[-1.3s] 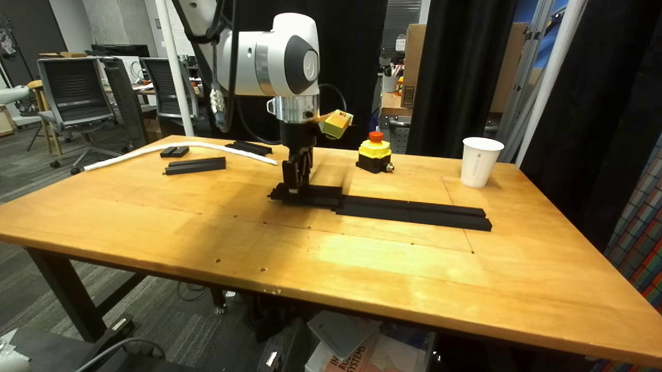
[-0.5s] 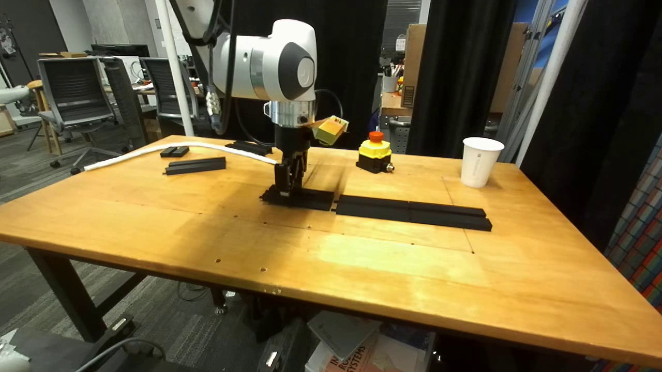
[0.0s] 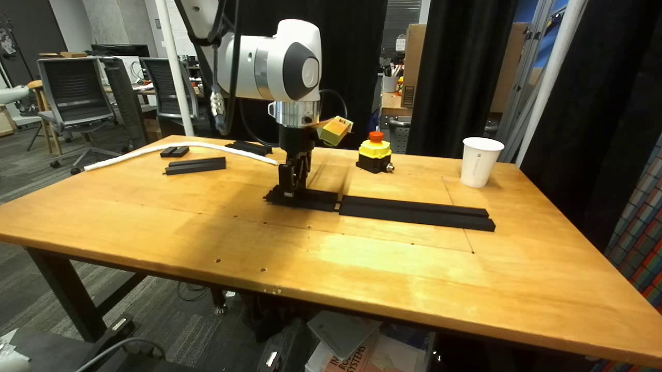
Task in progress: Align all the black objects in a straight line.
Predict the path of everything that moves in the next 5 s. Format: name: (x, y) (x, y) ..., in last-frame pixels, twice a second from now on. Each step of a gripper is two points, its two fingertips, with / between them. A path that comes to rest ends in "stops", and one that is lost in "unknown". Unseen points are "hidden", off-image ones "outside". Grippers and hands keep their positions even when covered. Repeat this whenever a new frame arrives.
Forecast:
short black track piece: (302, 198) (304, 199) (306, 200) (307, 200) (312, 200) (316, 199) stops
gripper: (301, 193)/(292, 205) (302, 193)/(293, 205) (303, 195)/(294, 207) (306, 196)/(298, 207) (311, 195)/(302, 207) (314, 193)/(306, 206) stops

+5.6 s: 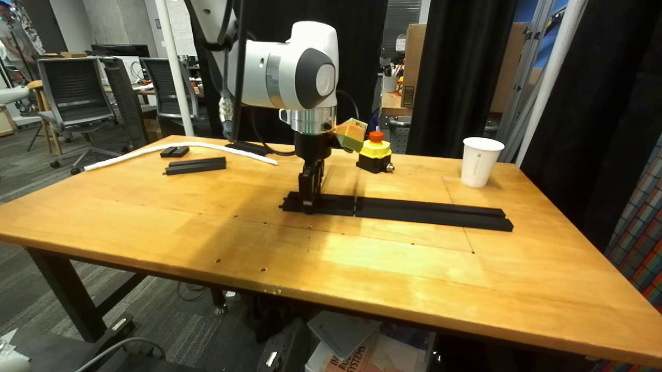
gripper: (315, 199)/(310, 213) (319, 200)/(313, 218) (321, 201)/(315, 220) (321, 197)/(313, 215) (305, 180)/(292, 197) (281, 165)/(265, 180) (266, 137)/(250, 154) (240, 131)/(226, 148) (211, 132)/(198, 149) (200, 141)/(190, 157) (199, 150)/(192, 164)

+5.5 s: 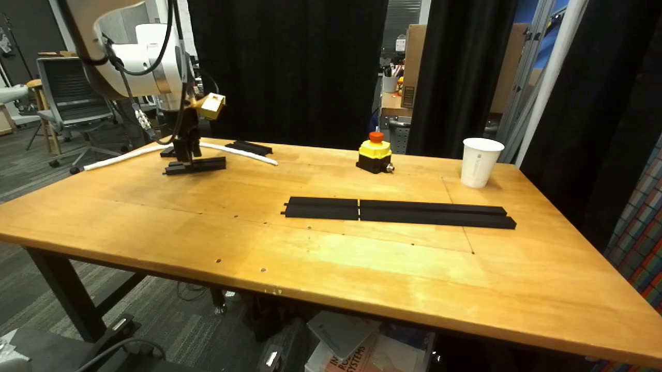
short black track piece: (195, 165) (196, 165) (201, 166) (213, 169) (226, 172) (237, 179) (243, 190) (248, 196) (252, 199) (256, 202) (259, 204)
gripper: (198, 156)/(192, 170) (198, 161)/(194, 172) (202, 163)/(197, 172) (217, 164)/(210, 173) (231, 167)/(221, 175) (242, 175)/(229, 186) (249, 186)/(233, 197) (254, 191)/(238, 203) (260, 196)/(244, 208) (262, 197)/(249, 211) (264, 197)/(253, 211)

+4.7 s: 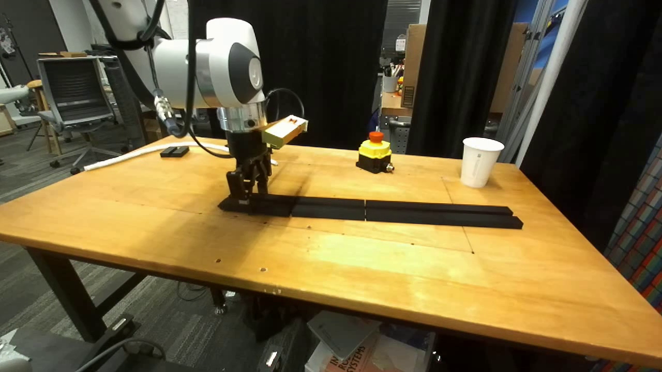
gripper: (263, 197)/(250, 211) (264, 196)/(254, 211) (265, 197)/(255, 211) (267, 197)/(256, 212) (270, 195)/(256, 213) (272, 194)/(256, 214) (282, 176)/(259, 193) (298, 148)/(260, 158) (292, 156)/(235, 157) (255, 170)/(178, 157) (232, 120)/(150, 93)

